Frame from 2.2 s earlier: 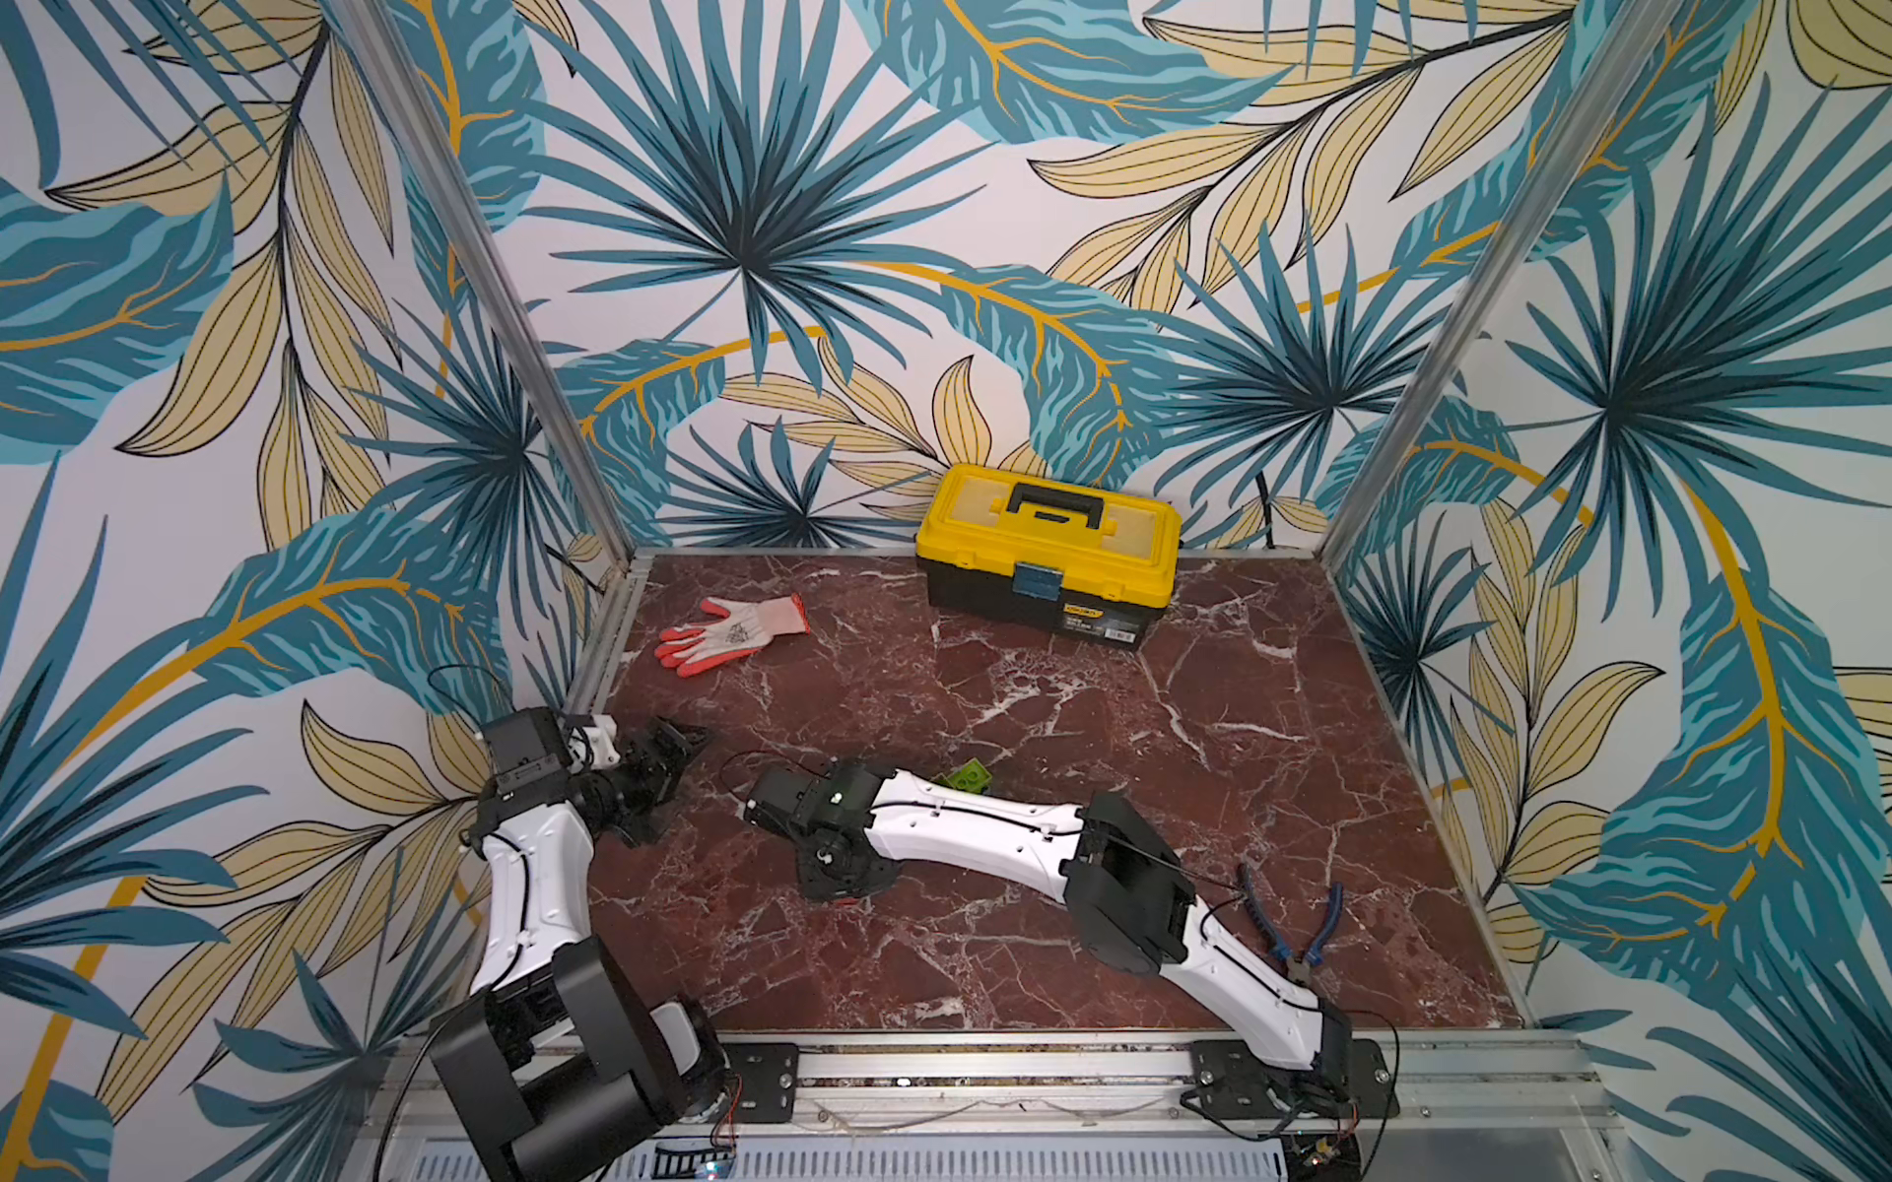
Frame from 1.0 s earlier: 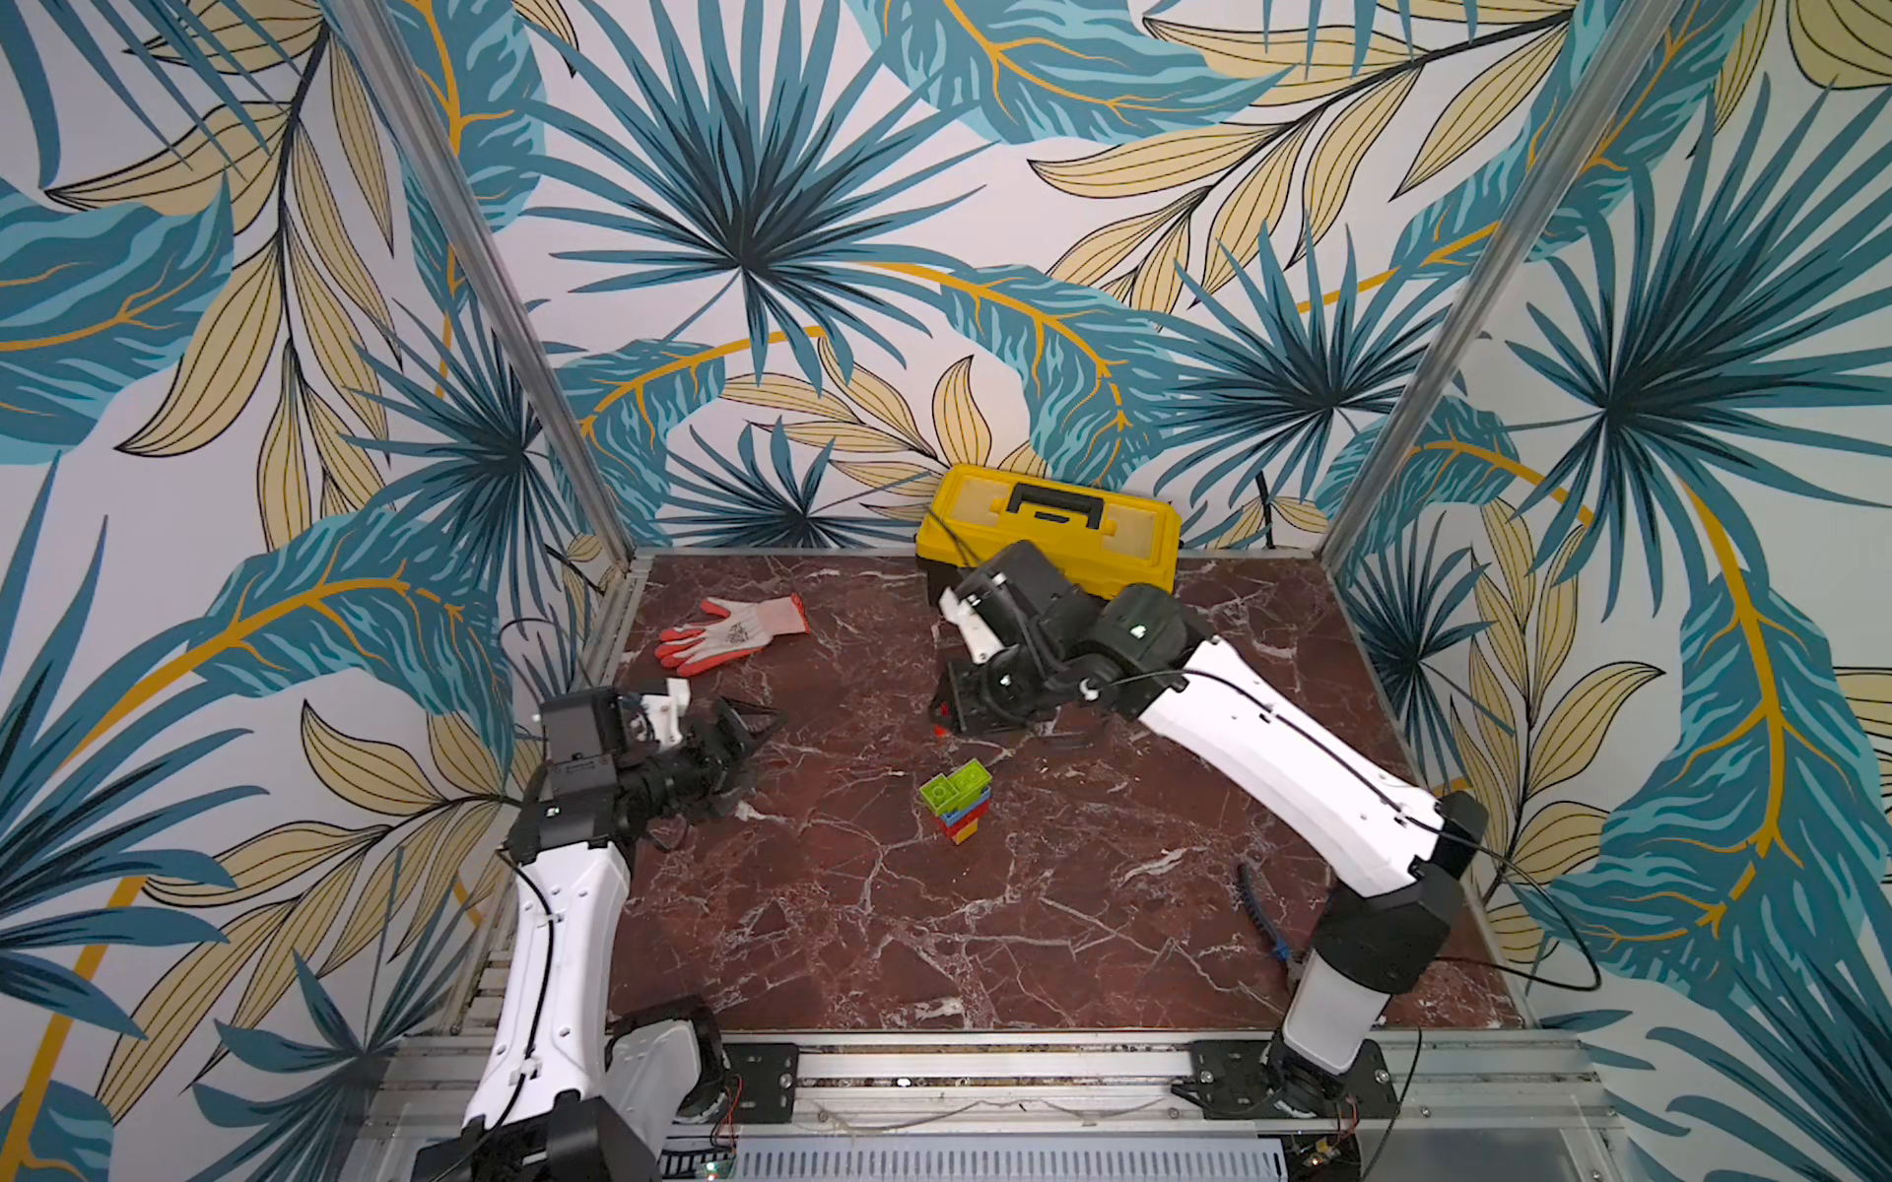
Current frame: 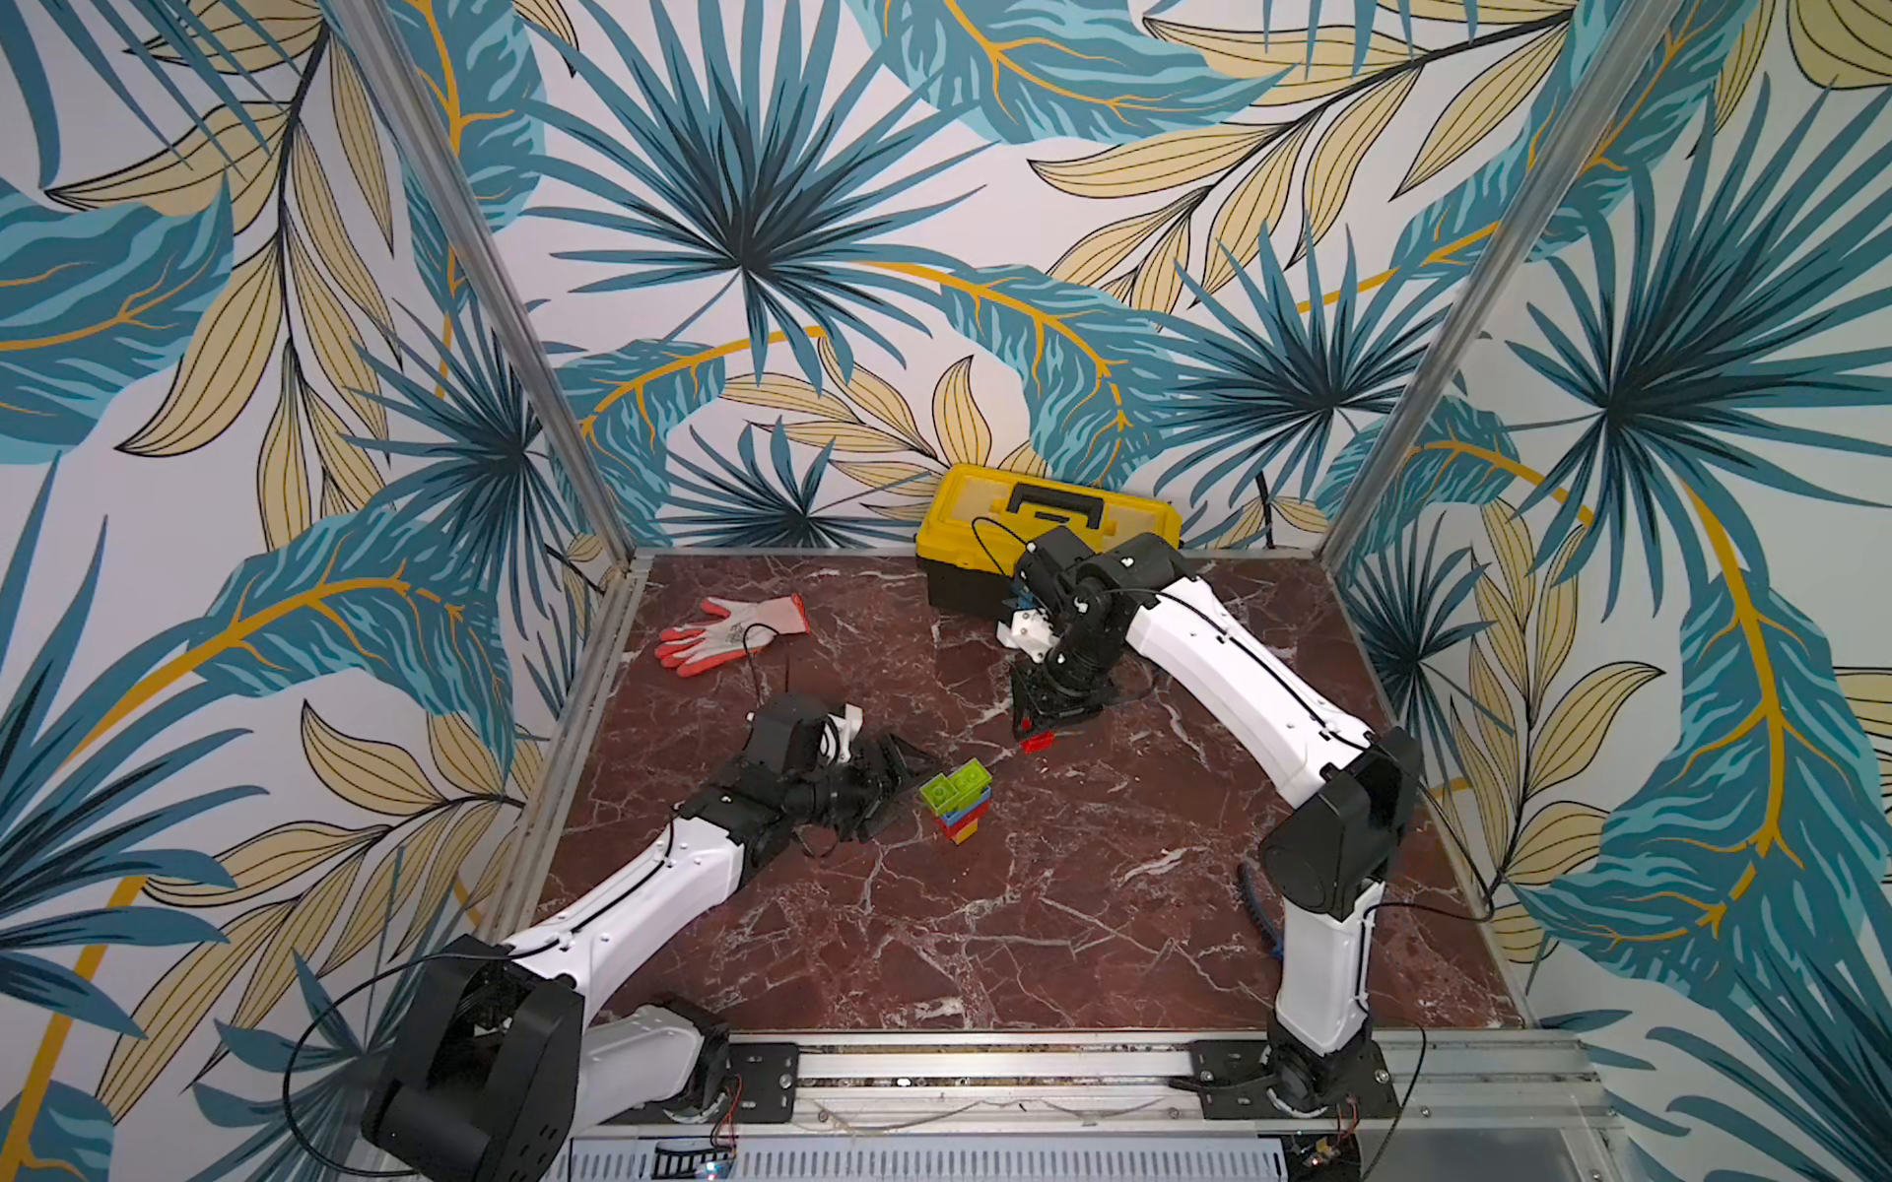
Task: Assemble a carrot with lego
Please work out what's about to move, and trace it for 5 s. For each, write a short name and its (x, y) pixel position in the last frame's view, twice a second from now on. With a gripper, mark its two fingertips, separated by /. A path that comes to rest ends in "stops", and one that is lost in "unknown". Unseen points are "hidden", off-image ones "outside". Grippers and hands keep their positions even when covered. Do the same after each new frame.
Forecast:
small red lego brick: (1035, 739) (1011, 754) (1004, 762) (996, 771) stops
robot's right gripper: (1018, 735)/(1039, 730) (994, 748)/(1014, 742) (979, 761)/(999, 753) (978, 768)/(997, 760) stops

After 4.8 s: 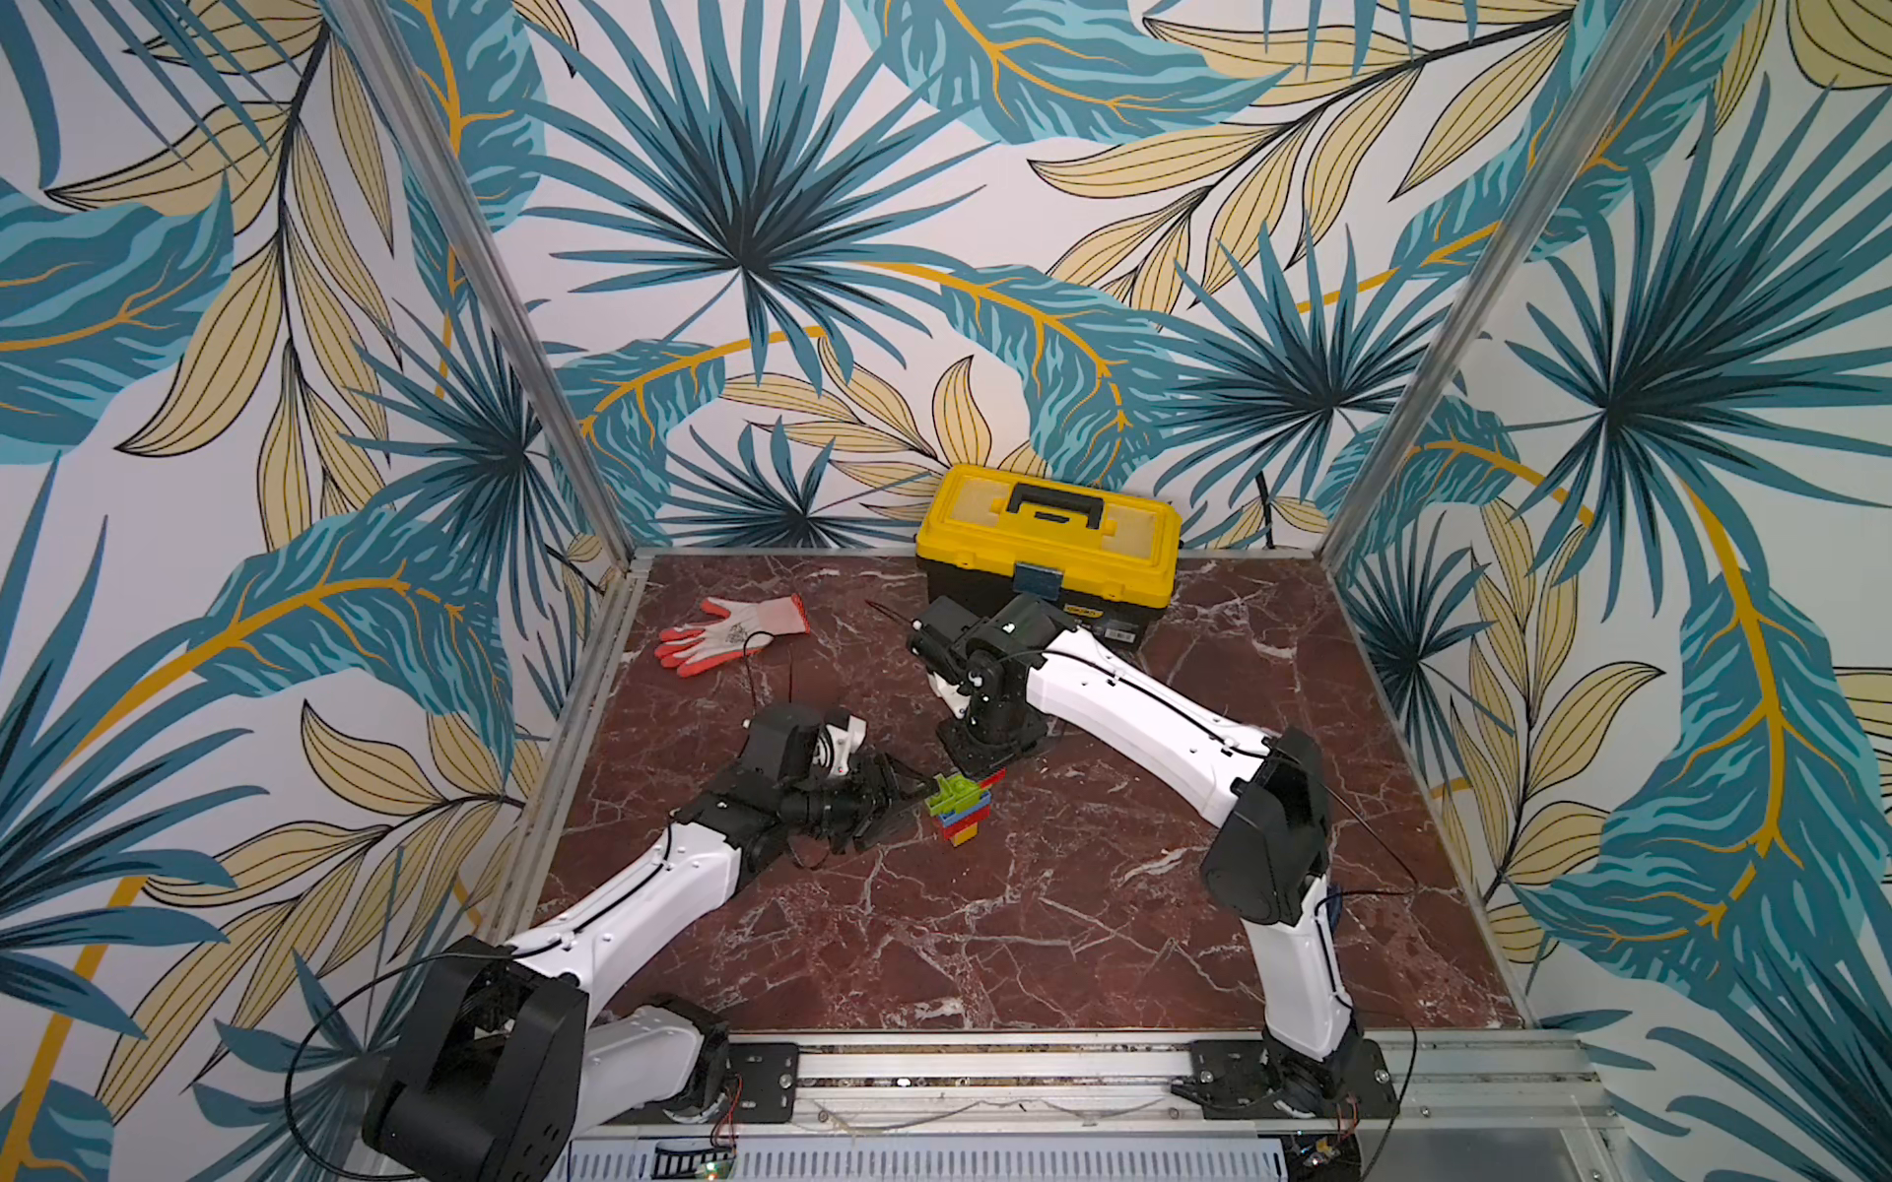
robot's left gripper: (912, 812)/(934, 786) (909, 814)/(932, 787) (903, 820)/(931, 789) (902, 805)/(935, 770) (899, 805)/(937, 767) (886, 789)/(927, 752) (874, 787)/(916, 749) (847, 777)/(887, 736) stops
robot's right gripper: (972, 777)/(992, 765) (971, 775)/(991, 764) (970, 784)/(996, 769) (968, 785)/(997, 768) (971, 770)/(1012, 749) (992, 745)/(1064, 713) (990, 849)/(1059, 808) (938, 859)/(1007, 824) (921, 851)/(991, 819) (936, 819)/(997, 797) (933, 811)/(978, 793)

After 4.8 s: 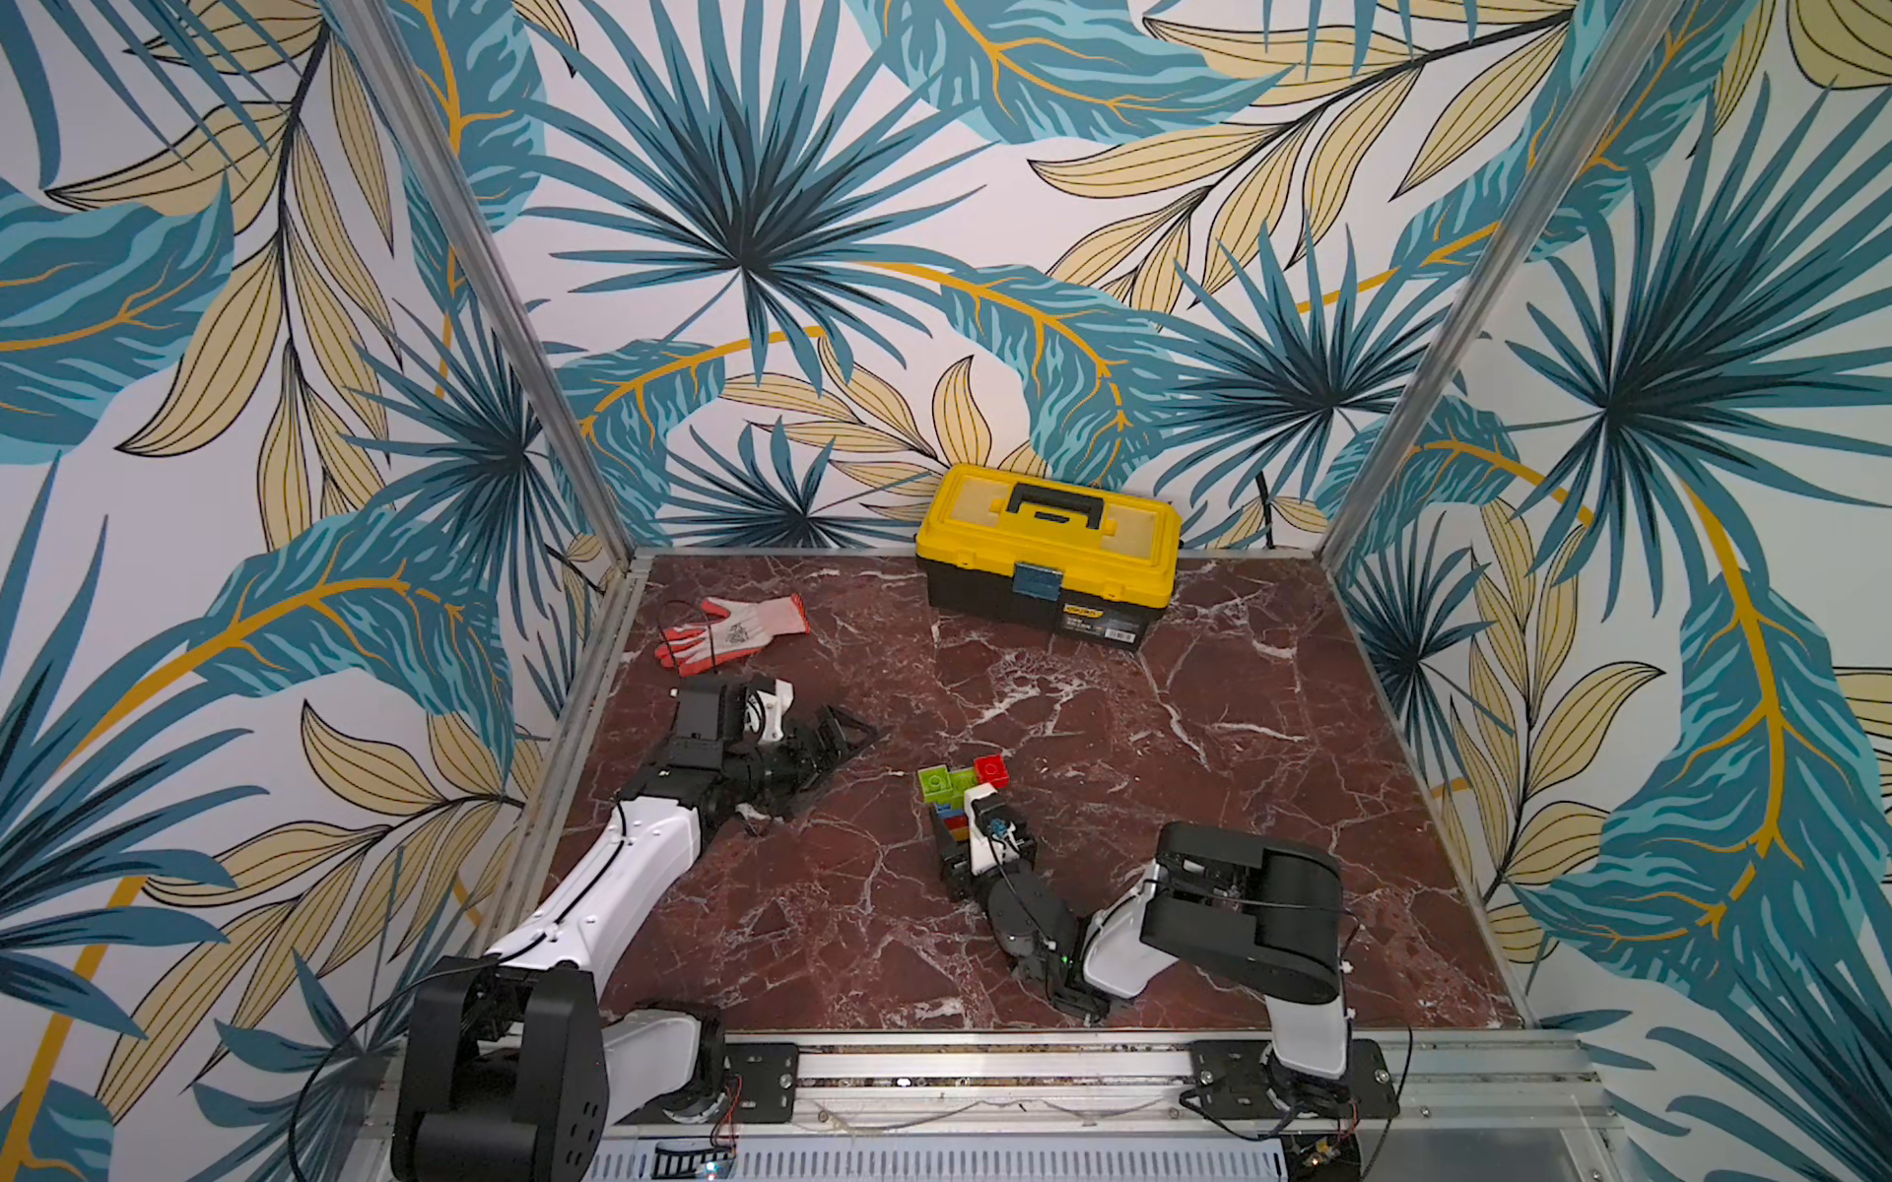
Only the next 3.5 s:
multicolour lego stack with green top: (955, 804) (949, 795) (982, 801) (990, 848) stops
robot's left gripper: (836, 777)/(874, 734) (830, 775)/(867, 730) (808, 769)/(853, 733) (794, 770)/(845, 737) (759, 761)/(815, 724) (673, 745)/(750, 727) (691, 727)/(762, 718) (691, 710)/(763, 703)
robot's right gripper: (937, 810)/(980, 793) (933, 805)/(978, 784) (963, 801)/(1005, 780) (968, 850)/(1007, 830) (975, 843)/(1040, 809) (1165, 735)/(1248, 732) (1209, 722)/(1284, 732) (1211, 695)/(1284, 707)

